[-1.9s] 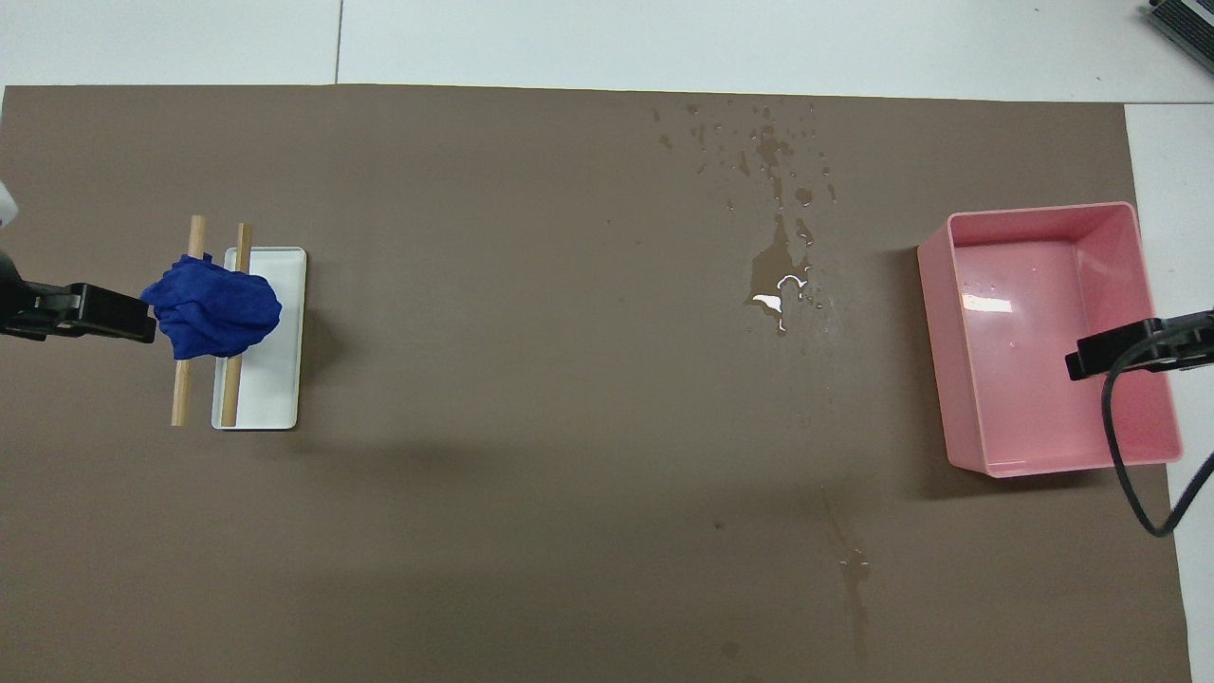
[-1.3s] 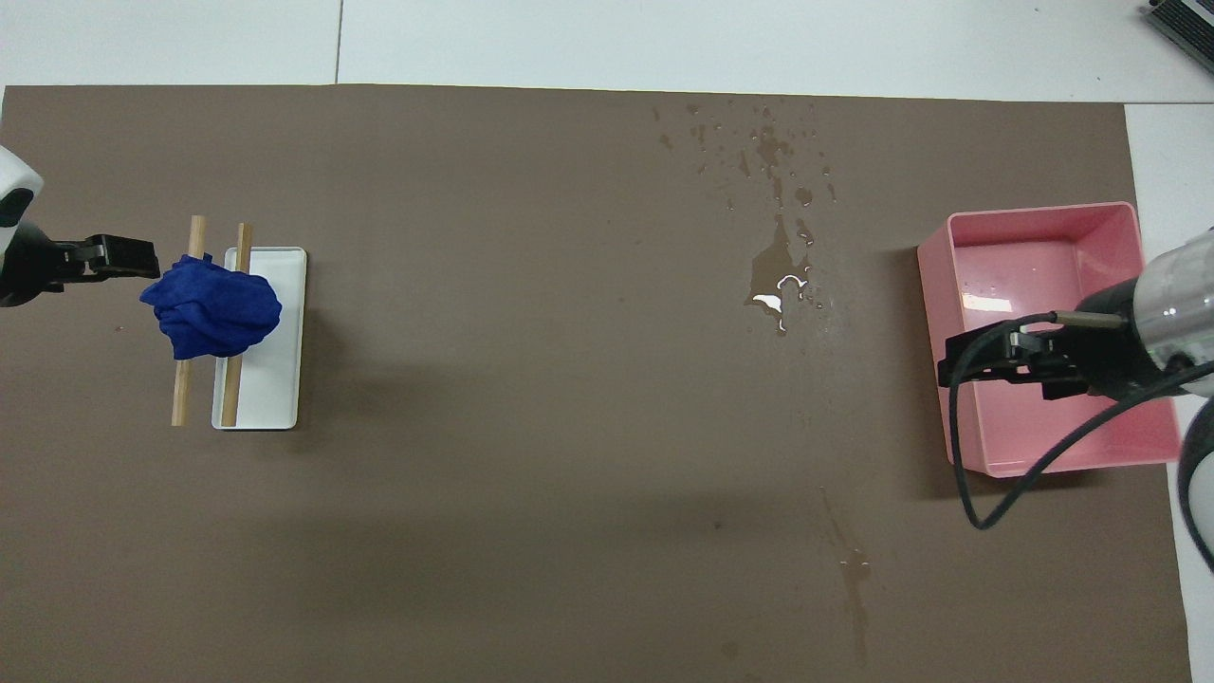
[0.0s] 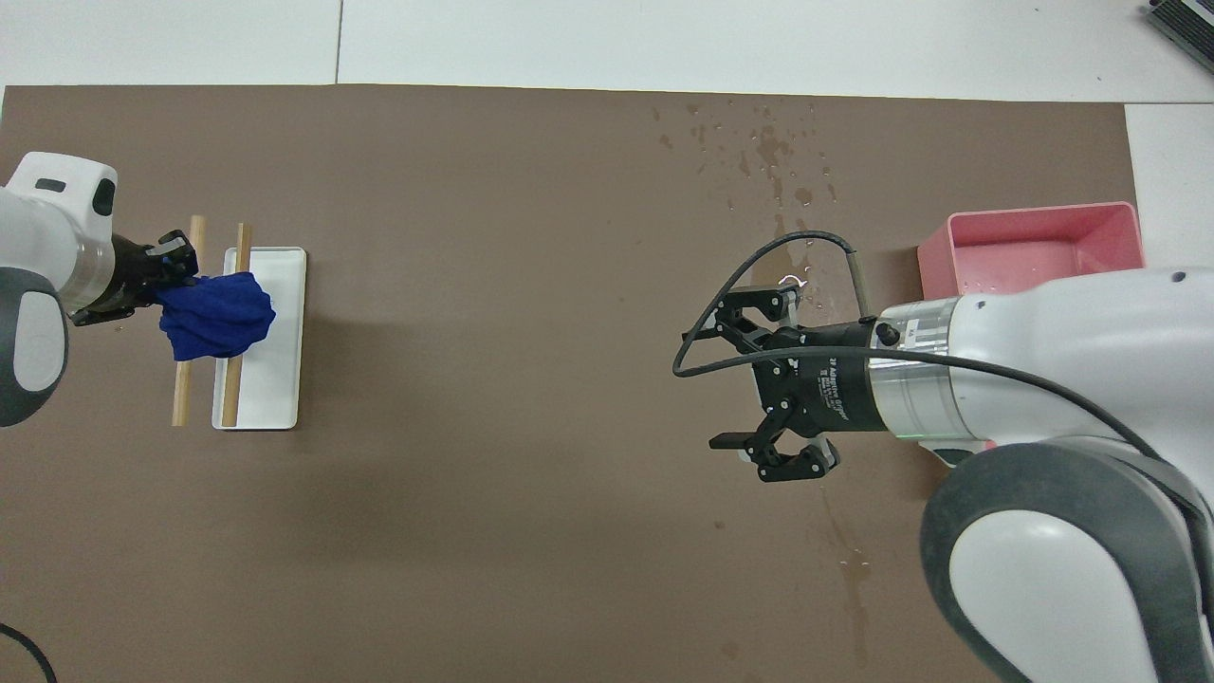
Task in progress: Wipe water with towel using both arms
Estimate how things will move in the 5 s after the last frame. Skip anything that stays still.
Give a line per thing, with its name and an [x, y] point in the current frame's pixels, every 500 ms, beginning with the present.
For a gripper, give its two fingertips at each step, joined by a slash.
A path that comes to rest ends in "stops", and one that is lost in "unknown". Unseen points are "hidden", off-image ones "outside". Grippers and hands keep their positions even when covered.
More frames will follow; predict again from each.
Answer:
blue towel: [216, 315] [311, 327] [408, 344] [512, 384] [567, 412] [578, 419] [579, 415] [592, 434] [614, 468] [644, 497] [751, 485]
robot's left gripper: [184, 280]/[163, 294] [216, 281]/[202, 295] [400, 316]/[388, 333] [511, 362]/[501, 380] [563, 393]/[554, 412] [583, 401]/[576, 421] [581, 401]/[574, 421] [582, 397]/[572, 427] [525, 324]/[473, 400] [388, 275]/[313, 321] [182, 293]/[83, 307]
robot's right gripper: [715, 436]/[690, 340] [653, 472]/[629, 380] [637, 498]/[603, 411] [617, 473]/[603, 383] [585, 450]/[585, 362] [567, 456]/[567, 370] [560, 431]/[557, 394] [559, 420]/[557, 403] [563, 473]/[556, 459] [640, 508]/[627, 500] [762, 504]/[747, 507]

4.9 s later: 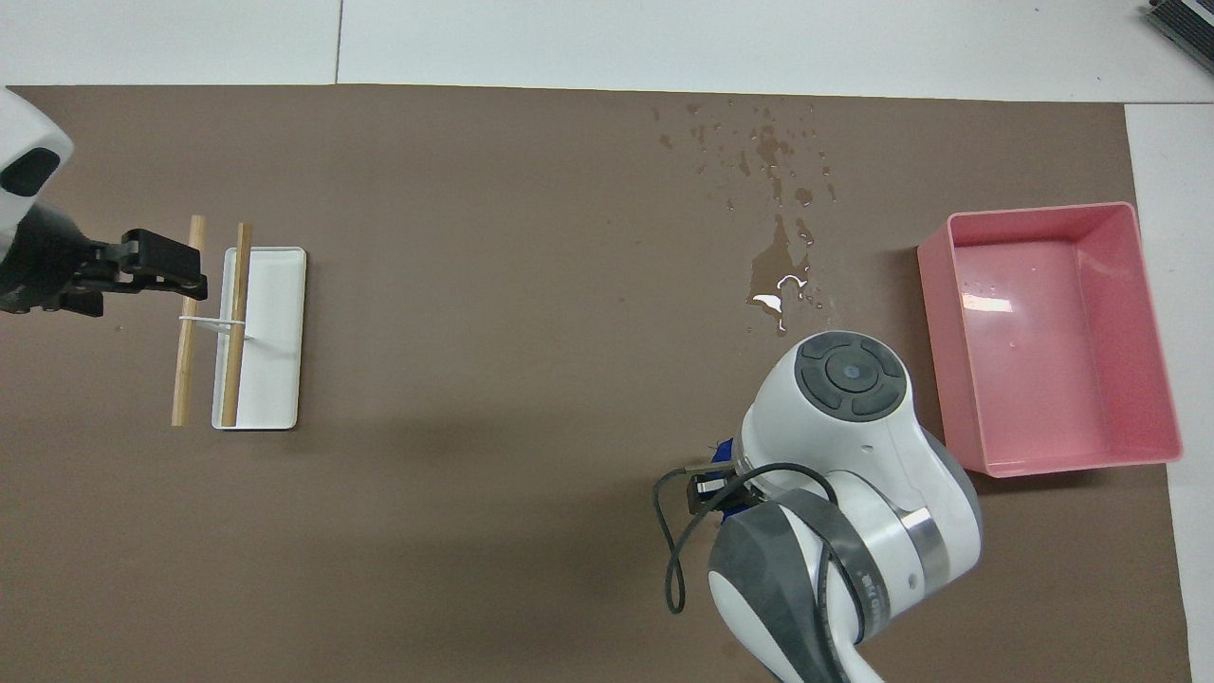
blue towel: [738, 482] [805, 498] [879, 542] [904, 590] [884, 587] [855, 571] [845, 552] [836, 504] [818, 440] [796, 374] [779, 315]
robot's left gripper: [202, 286]/[104, 303] [173, 329]/[74, 330] [185, 338]/[88, 337] [155, 333]/[52, 331] stops
robot's right gripper: [746, 505]/[731, 506] [826, 517]/[812, 523] [907, 566]/[893, 570] [919, 615]/[906, 618] [881, 599]/[868, 601] [843, 592]/[830, 594] [838, 571]/[826, 574] [828, 512]/[816, 515] [808, 440]/[796, 443] [788, 383]/[776, 385] [770, 324]/[759, 326]

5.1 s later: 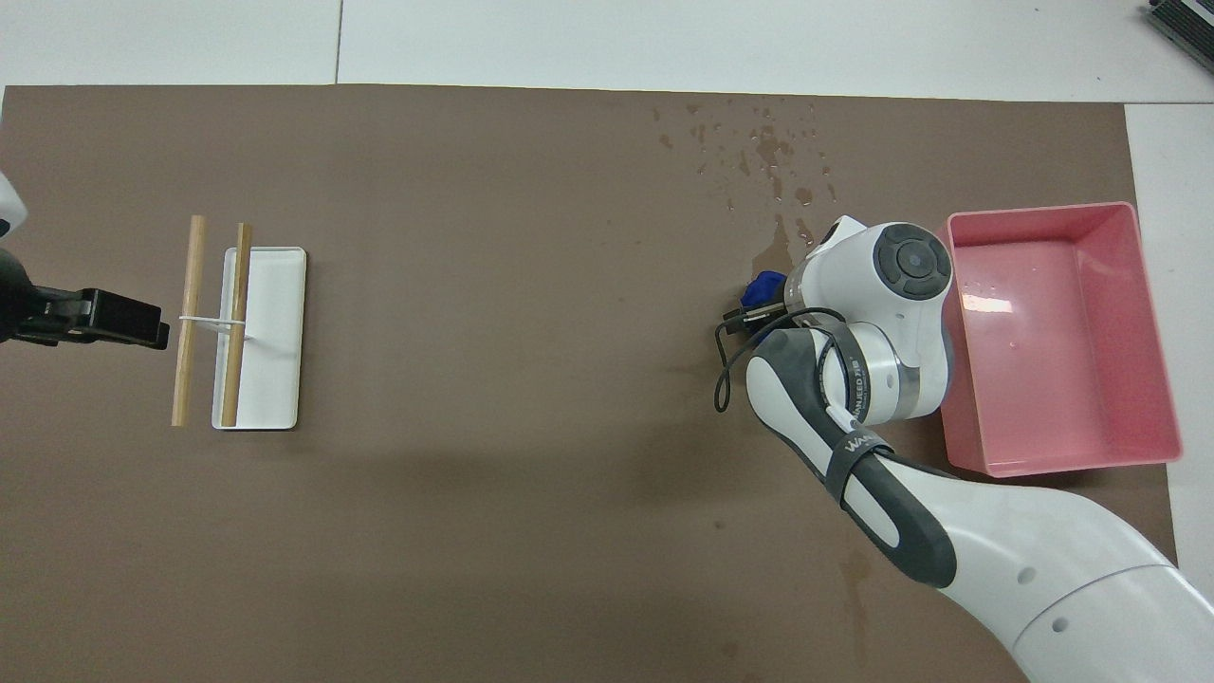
blue towel: [778, 309] [794, 260] [811, 230] [825, 200] [793, 197] [744, 203] [714, 206] [757, 198] [796, 203] [803, 209] [786, 219]
robot's right gripper: [769, 319]/[758, 321] [785, 269]/[774, 272] [802, 240]/[791, 242] [815, 206]/[805, 209] [797, 195]/[786, 198] [721, 207]/[711, 207] [694, 216]/[684, 216] [750, 205]/[740, 208] [803, 205]/[795, 213] [809, 204]/[805, 214] [788, 221]/[780, 227]

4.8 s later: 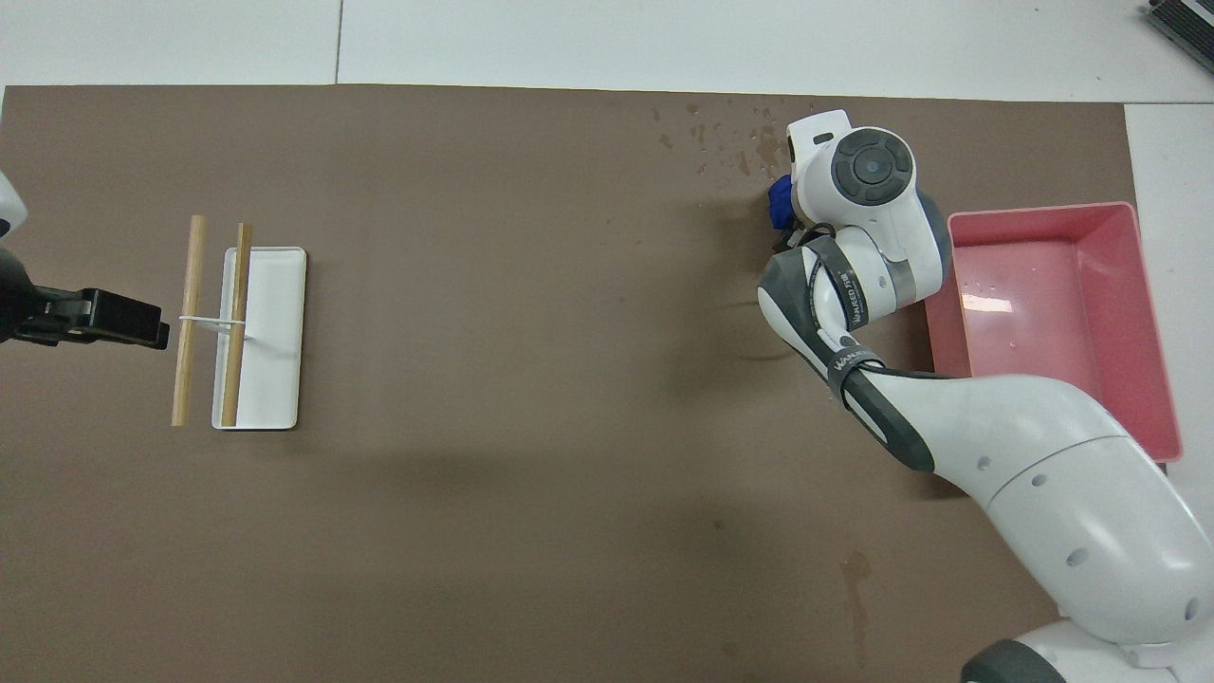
blue towel: [802, 209] [770, 229] [742, 247] [712, 254] [727, 242] [760, 241] [826, 253] [1027, 293] [1169, 316] [1105, 329] [1088, 343]
robot's right gripper: [805, 208]/[799, 217] [762, 239]/[753, 243] [724, 261]/[715, 260] [683, 263]/[675, 260] [703, 250]/[694, 249] [746, 252]/[737, 254] [816, 272]/[806, 275] [1023, 312]/[1012, 319] [1182, 336]/[1171, 345] [1116, 347]/[1108, 354] [1155, 309]/[1107, 349]

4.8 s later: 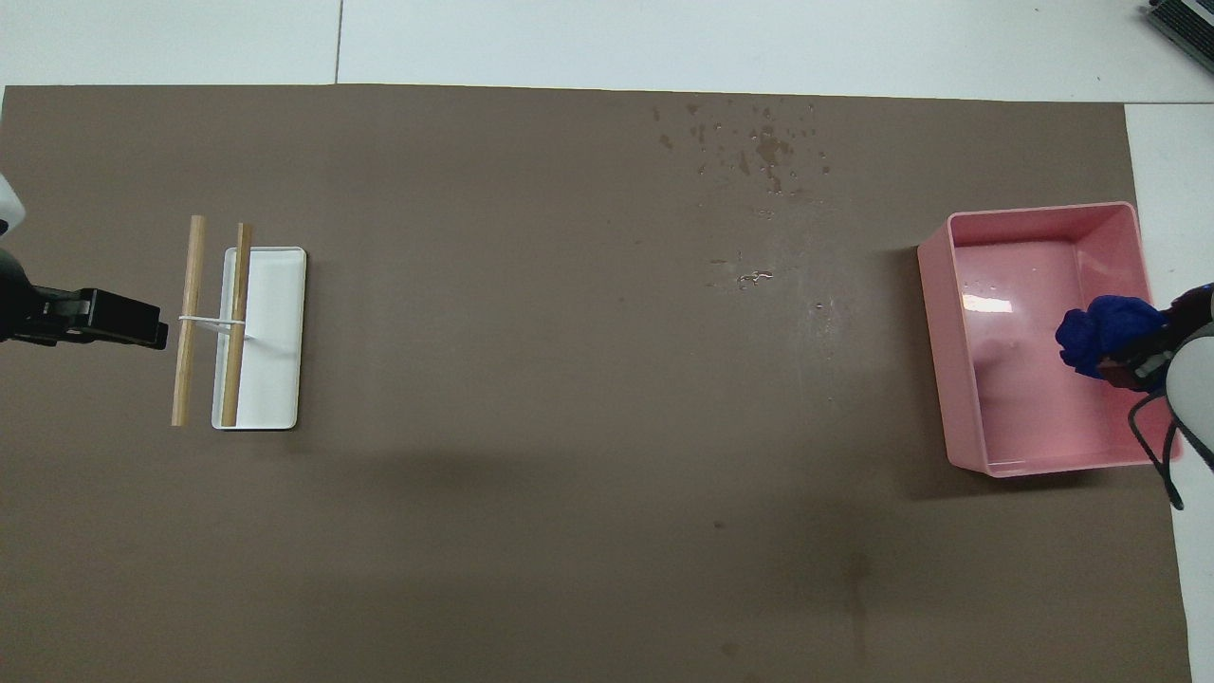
blue towel: [1112, 338] [1044, 354] stops
robot's right gripper: [1136, 336]/[1107, 360] [1185, 283]/[1112, 340] outside/[1160, 357] [1149, 337]/[1050, 364] [1095, 317]/[999, 343] [1031, 352]/[938, 373] [1056, 372]/[962, 387] [1059, 343]/[965, 356] [1072, 331]/[978, 341] [1072, 332]/[977, 341] [1083, 333]/[986, 336]

